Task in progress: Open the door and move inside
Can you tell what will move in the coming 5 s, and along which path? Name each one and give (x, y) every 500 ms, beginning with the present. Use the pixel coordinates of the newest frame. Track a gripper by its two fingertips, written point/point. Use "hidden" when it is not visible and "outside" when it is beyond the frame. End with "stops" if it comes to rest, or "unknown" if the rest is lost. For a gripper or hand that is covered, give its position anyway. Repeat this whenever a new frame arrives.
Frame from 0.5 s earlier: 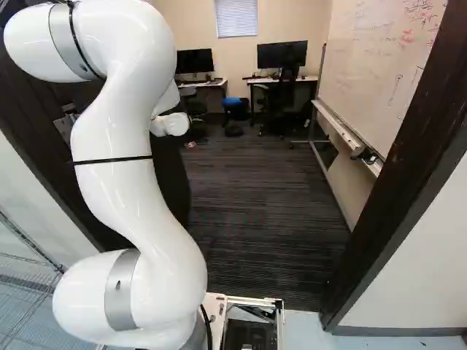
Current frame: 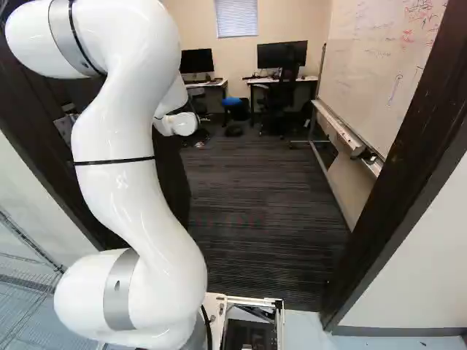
black robot gripper: (209, 117)/(180, 112) (214, 117)/(184, 112) (218, 118)/(187, 112) (222, 123)/(189, 117) (225, 128)/(190, 121) (229, 137)/(191, 130) (233, 150)/(191, 140) (236, 161)/(191, 150) (237, 168)/(190, 155) stops

